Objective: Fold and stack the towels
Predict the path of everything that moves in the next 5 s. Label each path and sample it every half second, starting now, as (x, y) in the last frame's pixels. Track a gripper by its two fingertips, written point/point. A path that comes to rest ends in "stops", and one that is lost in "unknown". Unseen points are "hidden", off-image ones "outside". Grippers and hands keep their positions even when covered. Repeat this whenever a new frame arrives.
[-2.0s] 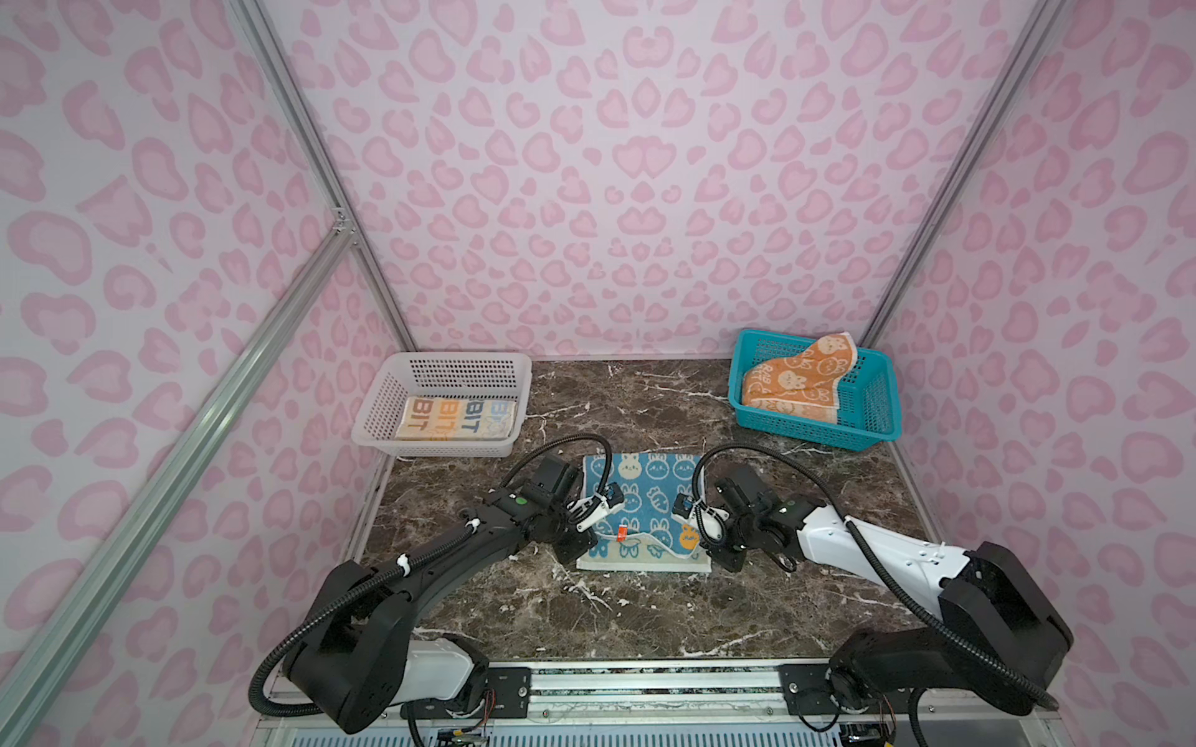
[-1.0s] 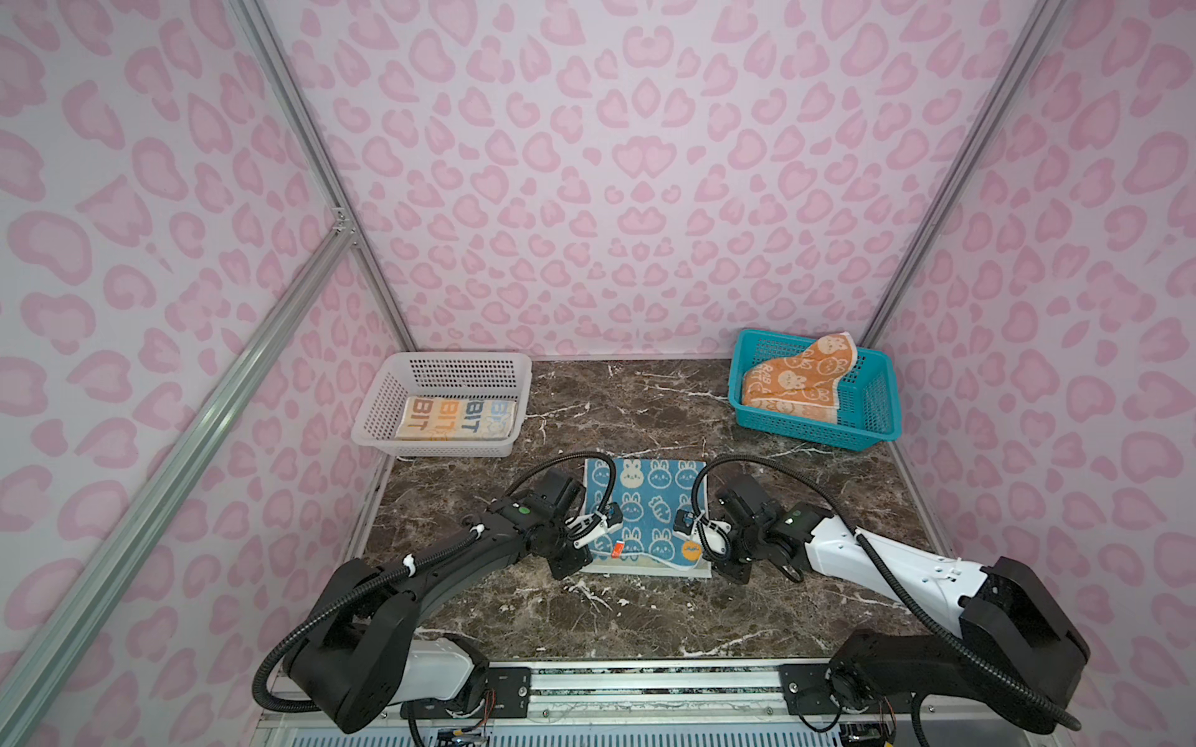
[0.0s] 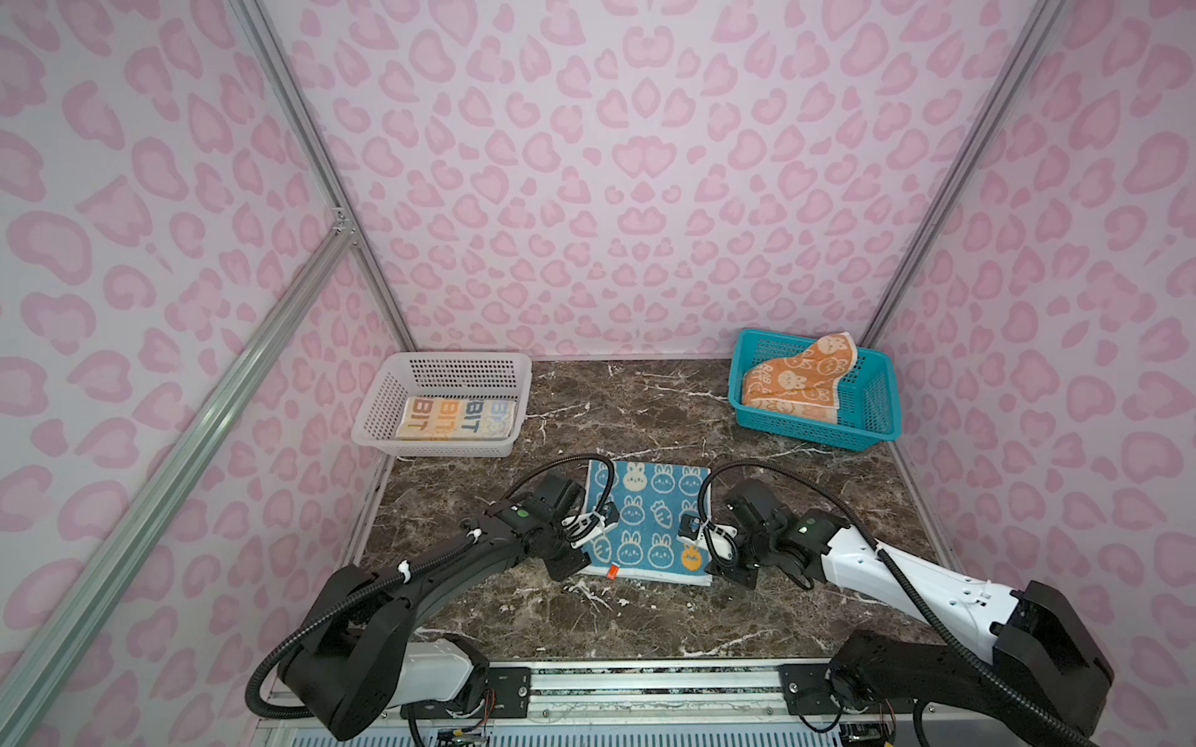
robot's left gripper: (577, 537)/(589, 562) (583, 514)/(600, 532) (591, 534)/(600, 535) (597, 561)/(597, 561) (595, 559)/(597, 559) (580, 491)/(604, 492) (581, 474)/(602, 471) stops
robot's right gripper: (707, 571)/(712, 550) (691, 542)/(702, 530) (692, 575)/(700, 571) (699, 574)/(704, 573) (707, 561)/(714, 558) (703, 493)/(719, 493) (699, 462)/(714, 463) (694, 468)/(706, 470) (697, 469)/(702, 469) stops

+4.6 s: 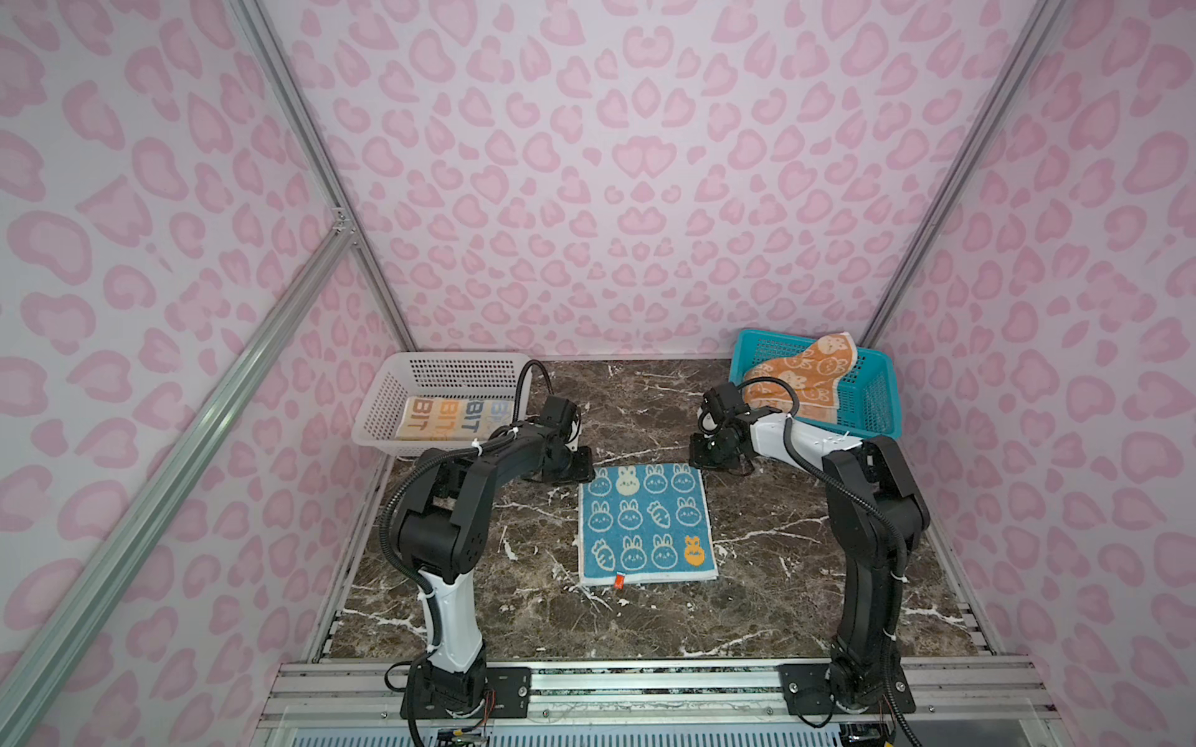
blue rabbit-print towel: (647, 525) (647, 521) (647, 518) (647, 519) (647, 537) (648, 544) stops
robot's left gripper: (579, 475)/(596, 473) (587, 472)/(592, 471) (593, 460)/(593, 460) (591, 471)/(591, 471) (594, 513)/(594, 513) (591, 534)/(591, 534) (589, 550)/(589, 550) (580, 557)/(592, 556) (580, 533)/(597, 533) (585, 566)/(591, 565) (577, 524)/(596, 523)
robot's right gripper: (690, 463)/(699, 464) (694, 467)/(695, 467) (695, 454)/(696, 454) (703, 467)/(704, 466) (713, 514)/(714, 513) (717, 538)/(718, 538) (714, 549)/(716, 549) (708, 561)/(718, 558) (692, 544)/(704, 540) (680, 572)/(688, 569) (654, 559)/(677, 536)

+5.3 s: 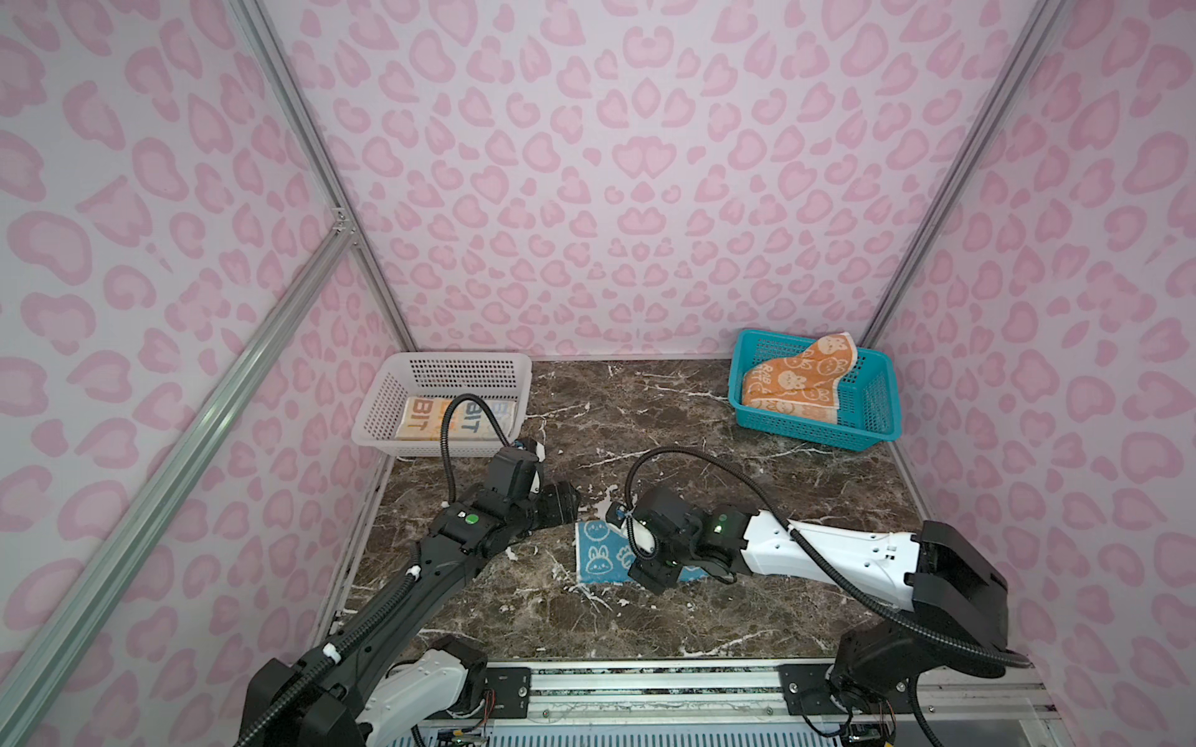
blue rabbit-print towel: (643, 551) (643, 551) (643, 549) (646, 546) (647, 545) (648, 544) (647, 542) (624, 506) (583, 458) (536, 414) (515, 406)
robot's left gripper: (547, 502)/(578, 495) (514, 521)/(547, 504) (526, 529)/(557, 511) (551, 544)/(576, 523) (573, 552)/(597, 530) (594, 539)/(604, 530) (599, 529)/(600, 529) (599, 475)/(600, 475) (562, 421)/(563, 421) (515, 378)/(516, 378) (467, 375)/(468, 375)
robot's right gripper: (633, 574)/(653, 534) (627, 581)/(639, 542) (619, 571)/(627, 549) (627, 554)/(629, 550) (624, 552)/(626, 549) (624, 553)/(629, 545) (628, 549)/(645, 523) (627, 521)/(660, 490) (627, 502)/(664, 474) (621, 490)/(657, 462) (619, 493)/(654, 463)

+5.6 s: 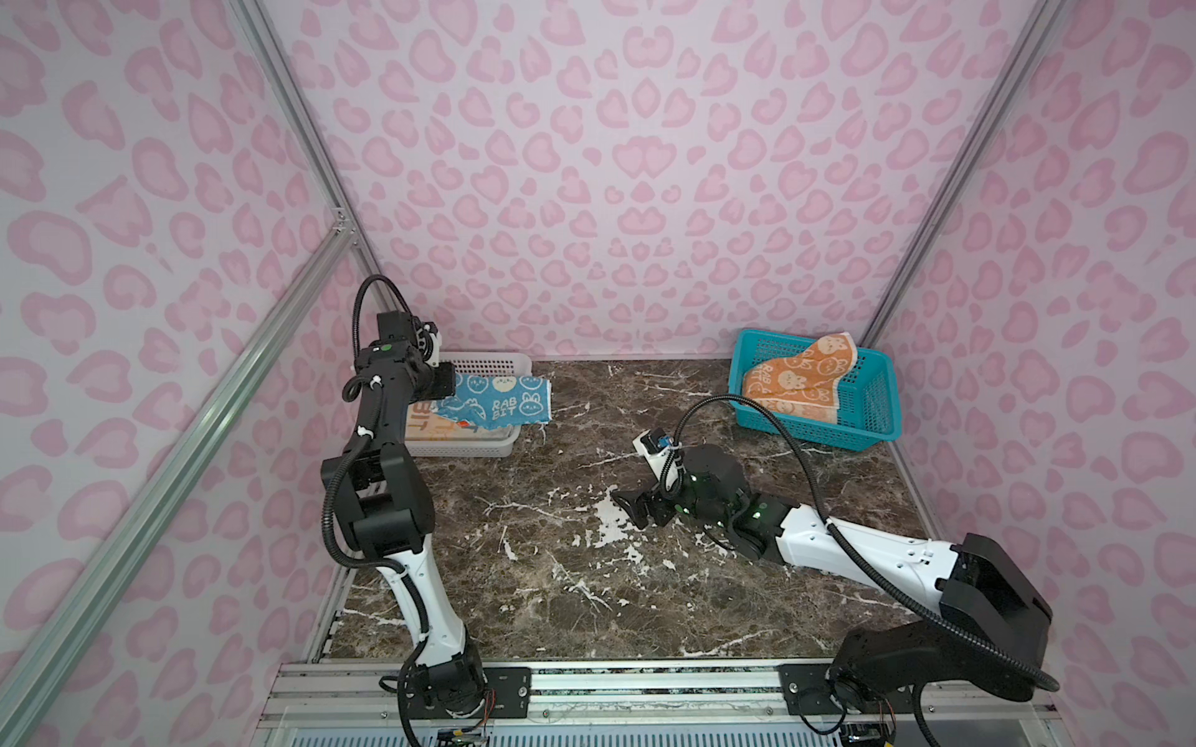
blue rabbit-print towel: (493, 400) (482, 406) (465, 415) stops
robot's left gripper: (443, 386)/(444, 386) (433, 391)/(434, 391) (431, 391)/(432, 391) (417, 387)/(426, 387) (411, 391)/(440, 390) (406, 361)/(438, 357) (450, 388)/(482, 388) (516, 429)/(544, 433) (549, 471)/(577, 474) (569, 475)/(597, 478) (583, 473)/(610, 475)
robot's right gripper: (613, 495)/(647, 464) (606, 496)/(638, 464) (603, 497)/(635, 465) (598, 495)/(630, 464) (601, 493)/(633, 462) (605, 491)/(638, 461) (638, 454)/(678, 428) (737, 388)/(780, 386) (762, 380)/(798, 386) (757, 389)/(788, 396) (762, 400)/(770, 402)

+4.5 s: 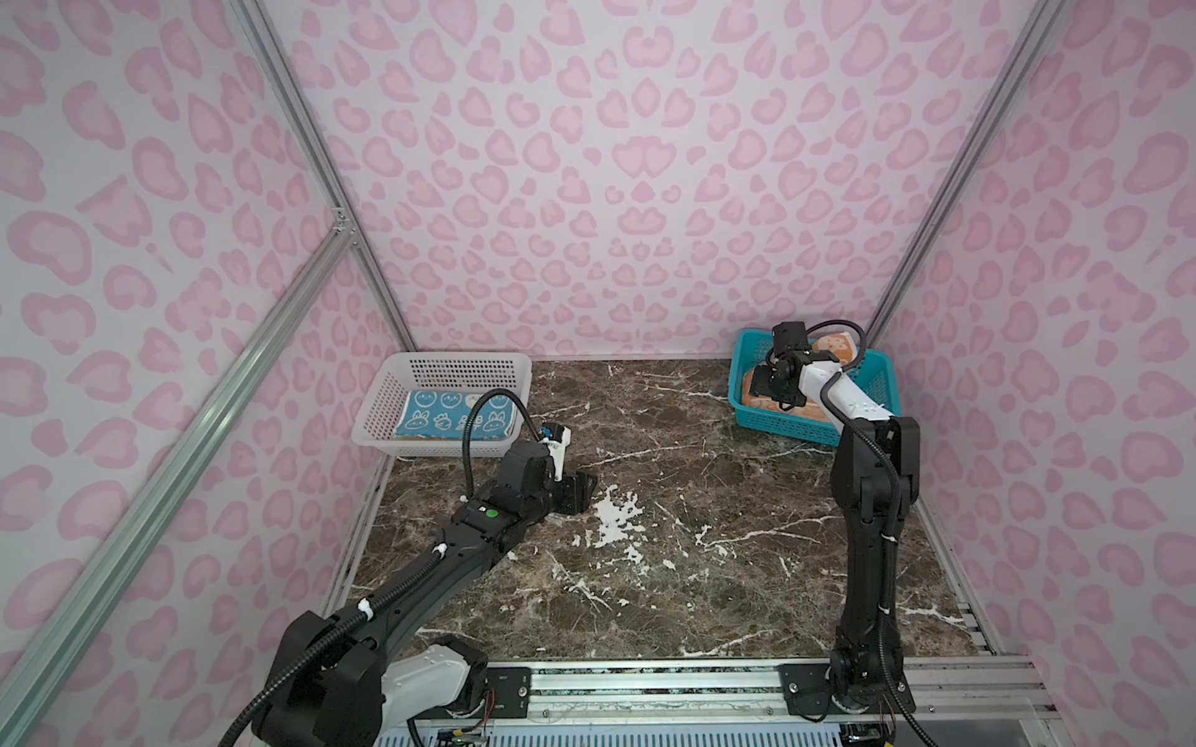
orange patterned towel: (800, 381) (800, 381) (800, 383) (794, 386) (792, 387) (791, 387) (789, 385) (782, 377) (774, 369) (751, 362) (646, 432)
robot's left gripper: (569, 475)/(597, 478) (583, 473)/(610, 475) (591, 465)/(617, 468) (597, 458)/(622, 461) (598, 459)/(624, 462) (599, 461)/(625, 465) (600, 462)/(626, 465) (601, 462)/(626, 465) (601, 462)/(626, 465) (595, 450)/(622, 454) (559, 449)/(590, 452)
robot's right gripper: (757, 389)/(788, 396) (762, 400)/(770, 402) (780, 380)/(781, 380) (798, 337)/(799, 338) (773, 367)/(791, 369) (756, 385)/(790, 392) (749, 396)/(779, 404) (767, 404)/(783, 407) (777, 374)/(779, 375) (768, 334)/(770, 335) (650, 421)/(651, 421)

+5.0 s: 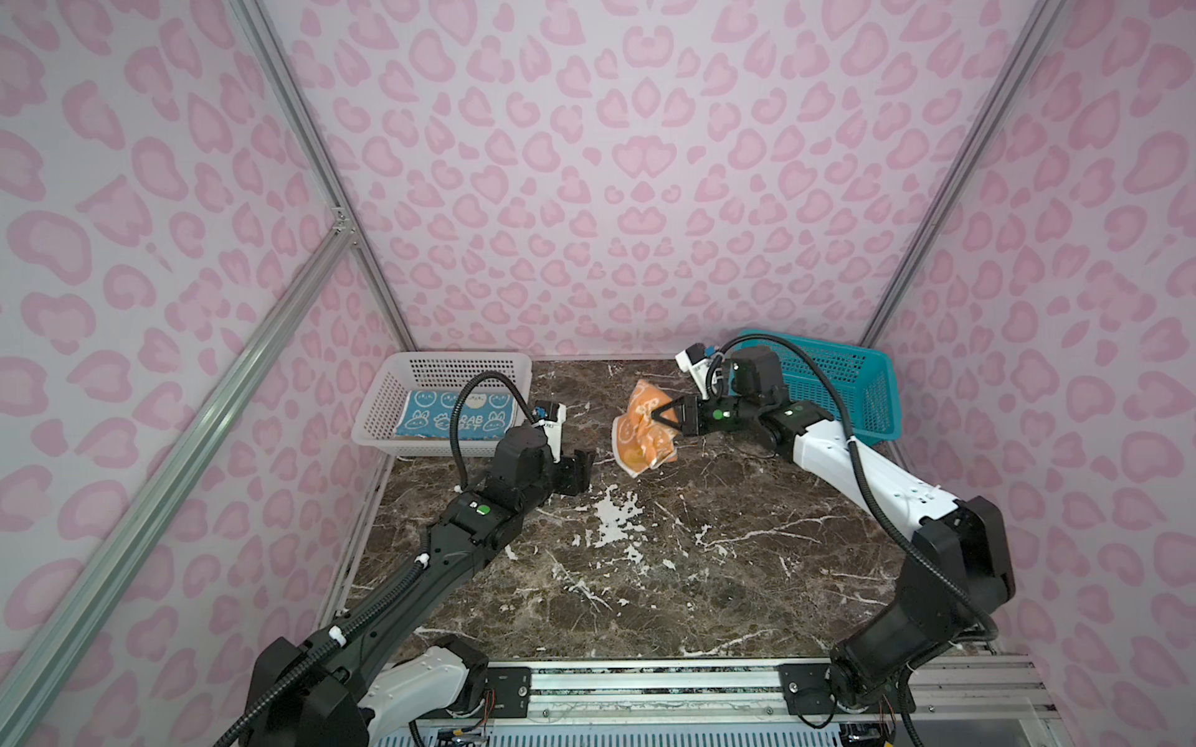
orange patterned towel: (645, 430) (671, 465) (693, 474) (693, 474) (693, 474) (693, 473) (694, 470) stops
robot's left gripper: (562, 448)/(592, 452) (563, 462)/(593, 465) (568, 460)/(598, 463) (548, 457)/(578, 456) (542, 461)/(572, 459) (543, 463)/(573, 461) (554, 458)/(584, 459) (591, 437)/(617, 449) (635, 447)/(656, 469) (640, 438)/(658, 461) (644, 445)/(650, 453)
robot's right gripper: (654, 414)/(655, 414) (683, 452)/(699, 456) (693, 449)/(723, 440) (648, 493)/(674, 486) (639, 495)/(660, 490) (649, 493)/(654, 491) (668, 469)/(669, 468) (698, 441)/(699, 440) (719, 436)/(720, 435) (728, 433)/(729, 433) (736, 435)/(737, 435)

